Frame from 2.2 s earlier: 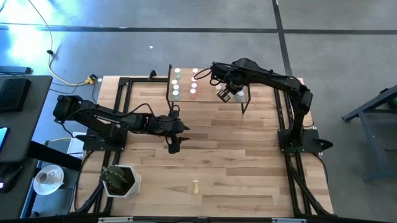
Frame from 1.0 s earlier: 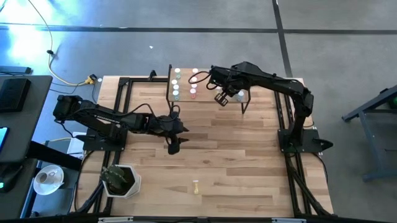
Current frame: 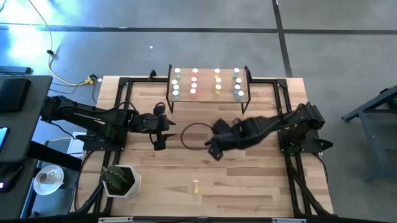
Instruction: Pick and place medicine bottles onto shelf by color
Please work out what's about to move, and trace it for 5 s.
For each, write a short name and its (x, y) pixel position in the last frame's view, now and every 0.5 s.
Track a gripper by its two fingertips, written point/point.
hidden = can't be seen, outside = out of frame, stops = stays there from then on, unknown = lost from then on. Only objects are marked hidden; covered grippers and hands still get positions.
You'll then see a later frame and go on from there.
yellow medicine bottle with white cap: (196, 187) hidden hidden hidden hidden hidden hidden hidden hidden (179, 148) (177, 142)
robot's left gripper: (176, 125)/(176, 134) (172, 126)/(173, 135) (168, 126)/(169, 135) (165, 122)/(166, 131) (165, 122)/(166, 131) (165, 122)/(166, 131) (165, 123)/(165, 132) (165, 127)/(165, 136) (169, 127)/(167, 137) (177, 131)/(173, 143) (182, 131)/(177, 144)
robot's right gripper: (217, 137)/(218, 136) (197, 168)/(200, 165) (186, 186)/(189, 182) (192, 192)/(197, 189) (193, 192)/(197, 189) (194, 191)/(199, 189) (196, 192)/(199, 190) (190, 188)/(192, 186) (187, 169)/(189, 166) (181, 150)/(183, 147) (179, 142)/(180, 138)

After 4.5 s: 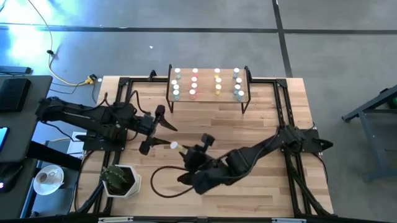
yellow medicine bottle with white cap: (179, 148) (177, 142) (172, 135) (170, 134) (173, 132) (177, 130) (175, 129) (172, 128) (165, 125) (164, 126) (161, 125)
robot's left gripper: (177, 131)/(173, 143) (182, 131)/(177, 144) (181, 129)/(176, 142) (180, 131)/(177, 140) (180, 132)/(178, 139) (183, 127)/(182, 133) (183, 127)/(182, 131) (182, 125)/(182, 129) (176, 122)/(175, 127) (175, 124)/(173, 129) (172, 122)/(171, 127)
robot's right gripper: (181, 150)/(183, 147) (179, 142)/(180, 138) (176, 138)/(177, 134) (176, 136)/(177, 132) (176, 138)/(178, 132) (184, 135)/(187, 126) (183, 130)/(186, 120) (186, 134)/(189, 124) (179, 130)/(180, 119) (169, 130)/(169, 119) (166, 131)/(165, 120)

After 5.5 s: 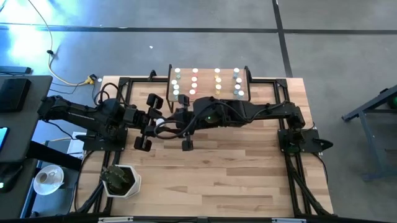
yellow medicine bottle with white cap: (161, 125) (161, 125) (161, 125) (163, 124) (164, 122) (164, 121) (164, 121) (165, 121) (165, 120) stops
robot's left gripper: (172, 122)/(171, 127) (173, 123)/(171, 128) (174, 122)/(173, 129) (177, 118)/(175, 129) (173, 114)/(172, 124) (172, 113)/(172, 123) (170, 113)/(170, 123) (170, 115)/(170, 121) stops
robot's right gripper: (163, 130)/(163, 122) (164, 129)/(163, 124) (164, 128)/(164, 124) (166, 126)/(166, 121) (167, 126)/(167, 121) (168, 125)/(168, 121) (168, 125)/(168, 120) (168, 125)/(168, 120) (168, 125)/(169, 120) (169, 127)/(170, 118) (178, 125)/(179, 115)

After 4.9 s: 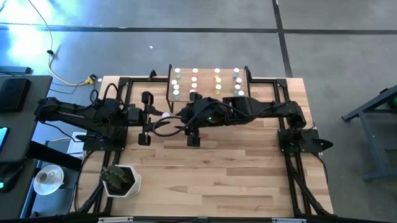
yellow medicine bottle with white cap: (167, 120) (174, 122) (181, 124) (185, 125) (186, 125) (187, 124) (187, 124) (187, 124) (187, 124) (198, 114) (226, 89)
robot's left gripper: (171, 116)/(171, 121) (181, 122)/(181, 127) (186, 124)/(186, 129) (188, 123)/(187, 128) (189, 123)/(189, 128) (190, 120)/(189, 125) (190, 120)/(190, 125) (190, 119)/(190, 125) (189, 115)/(190, 125) stops
robot's right gripper: (175, 127)/(175, 116) (185, 121)/(186, 110) (186, 126)/(185, 115) (185, 129)/(184, 118) (185, 128)/(185, 120) (185, 127)/(185, 120) (185, 127)/(185, 121) (185, 126)/(185, 122) (186, 126)/(185, 122) (194, 116)/(194, 111) (222, 90)/(224, 85)

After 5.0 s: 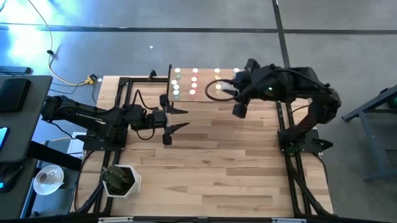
yellow medicine bottle with white cap: (226, 89) (224, 94) (226, 101) (221, 97) (218, 95) stops
robot's right gripper: (222, 90)/(224, 85) (220, 96)/(222, 92) (222, 101)/(224, 98) (218, 95)/(220, 93) (215, 94)/(218, 92) (215, 94)/(217, 92) (215, 94)/(217, 91) (216, 94)/(218, 92) (215, 95)/(219, 90) stops

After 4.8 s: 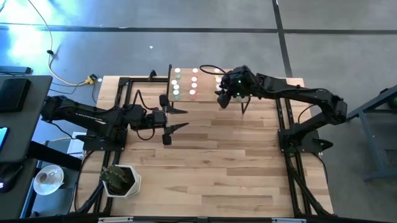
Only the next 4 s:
robot's left gripper: (189, 113)/(190, 123) (169, 110)/(170, 119) (157, 113)/(158, 122) (157, 120)/(158, 128) stops
robot's right gripper: (215, 92)/(219, 87) (222, 105)/(225, 97) (238, 125)/(239, 117) (244, 129)/(245, 122) (249, 129)/(249, 122) stops

